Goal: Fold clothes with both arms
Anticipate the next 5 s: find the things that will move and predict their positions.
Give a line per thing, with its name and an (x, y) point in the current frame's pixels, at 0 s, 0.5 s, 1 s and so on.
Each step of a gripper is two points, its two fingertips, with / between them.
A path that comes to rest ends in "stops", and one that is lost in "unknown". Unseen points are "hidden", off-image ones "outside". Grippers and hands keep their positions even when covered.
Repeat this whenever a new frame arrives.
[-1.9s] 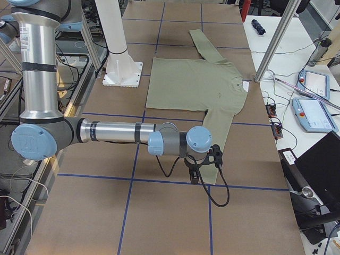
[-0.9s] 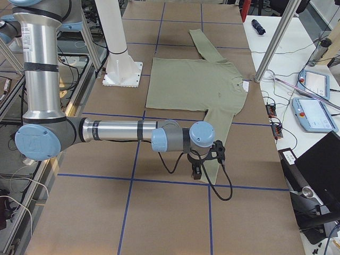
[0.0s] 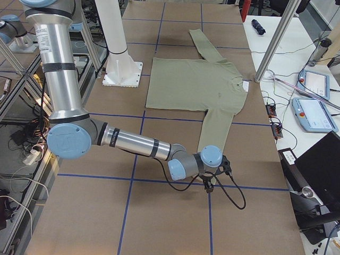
robot's right gripper: (200, 171)/(206, 188) (200, 168)/(207, 183) (204, 169)/(210, 184) (203, 172)/(209, 187) (203, 172)/(208, 188) (201, 172)/(207, 187) (202, 174)/(206, 184) (205, 175)/(205, 177) (212, 154)/(212, 155) (226, 114)/(226, 115) (226, 66)/(226, 67)

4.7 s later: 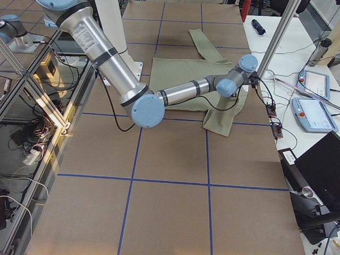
robot's left gripper: outside outside outside outside outside (201, 4)/(200, 8) (194, 18)/(195, 22) (192, 27)/(194, 31) (192, 29)/(193, 33) stops
robot's right gripper: (228, 92)/(228, 93) (219, 52)/(220, 53) (206, 51)/(206, 52) (201, 49)/(202, 51) (198, 45)/(202, 53) (201, 54)/(204, 63) (203, 69)/(204, 79) (202, 84)/(206, 94) (202, 86)/(206, 96) stops

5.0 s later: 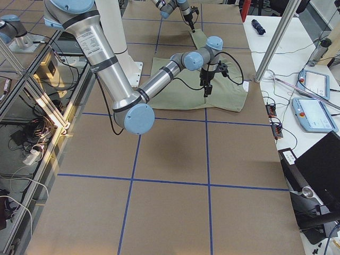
robot's left gripper: (193, 31)/(194, 33) (194, 32)/(194, 32) (198, 30)/(198, 30) (209, 31)/(209, 31) (209, 38)/(209, 38) (206, 58)/(206, 58) (204, 73)/(204, 73) (197, 82)/(198, 82) (195, 80)/(199, 83) (195, 66)/(197, 70) (187, 43)/(187, 47)
robot's right gripper: (201, 86)/(205, 97) (201, 87)/(205, 98) (197, 91)/(200, 102) (191, 105)/(195, 117) (187, 116)/(191, 129) (187, 118)/(190, 132) (187, 119)/(190, 132) (187, 119)/(190, 133) (187, 117)/(190, 131) (187, 107)/(189, 120) (174, 95)/(173, 106)

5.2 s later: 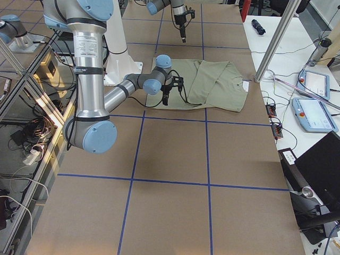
olive green long-sleeve shirt: (195, 85) (195, 85) (195, 85) (195, 85) (195, 85) (196, 84) (196, 84) (196, 84) (194, 83) (192, 82) (190, 80)
robot's left gripper: (185, 39)/(184, 43) (183, 36)/(183, 40) (183, 36)/(183, 40) (183, 36)/(183, 40) (182, 36)/(182, 41) (169, 44)/(170, 49) (156, 54)/(157, 59) (155, 57)/(155, 62) (156, 59)/(156, 61) (155, 56)/(155, 57) (151, 46)/(151, 46)
robot's right gripper: (167, 94)/(166, 105) (154, 97)/(152, 107) (151, 102)/(149, 111) (150, 106)/(149, 109) (149, 105)/(149, 105) (149, 101)/(149, 101) (149, 98)/(149, 99) (150, 98)/(149, 98) (150, 98)/(150, 98) (150, 96)/(150, 97) (143, 88)/(143, 88)

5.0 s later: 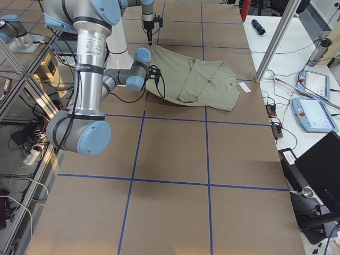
olive green long-sleeve shirt: (190, 80) (180, 77) (179, 77) (184, 79) (186, 80) (188, 79) stops
robot's left gripper: (151, 46)/(151, 46) (135, 35)/(135, 35) (140, 33)/(140, 33) (162, 32)/(162, 32) (178, 39)/(178, 40) (195, 43)/(196, 43) (200, 49)/(200, 49) (200, 51)/(200, 51) (201, 52)/(201, 52) (203, 51)/(203, 51) (204, 50)/(204, 51)
robot's right gripper: (142, 88)/(142, 88) (130, 74)/(130, 74) (139, 73)/(139, 73) (164, 73)/(164, 74) (185, 79)/(185, 79) (193, 85)/(193, 85) (201, 91)/(201, 91) (207, 95)/(207, 96) (208, 95)/(208, 95) (206, 92)/(206, 92) (207, 92)/(207, 92)

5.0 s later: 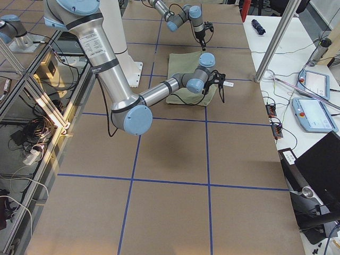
olive green long-sleeve shirt: (190, 80) (190, 80) (190, 80) (190, 80) (190, 80) (190, 80) (190, 80) (184, 83) (168, 91) (158, 96) (158, 96)
robot's left gripper: (204, 50)/(204, 51) (204, 51)/(204, 51) (203, 50)/(204, 52) (202, 46)/(205, 52) (202, 45)/(204, 51) (201, 45)/(204, 50) (201, 45)/(204, 50) (201, 45)/(204, 51) (201, 45)/(204, 50) (201, 45)/(204, 50) (192, 47)/(194, 52)
robot's right gripper: (207, 92)/(207, 92) (207, 92)/(207, 92) (207, 91)/(207, 94) (199, 84)/(196, 95) (175, 92)/(172, 103) (171, 98)/(168, 106) (168, 102)/(168, 102) (163, 103)/(163, 103) (139, 105)/(139, 106) (115, 101)/(115, 103) (138, 86)/(134, 97)

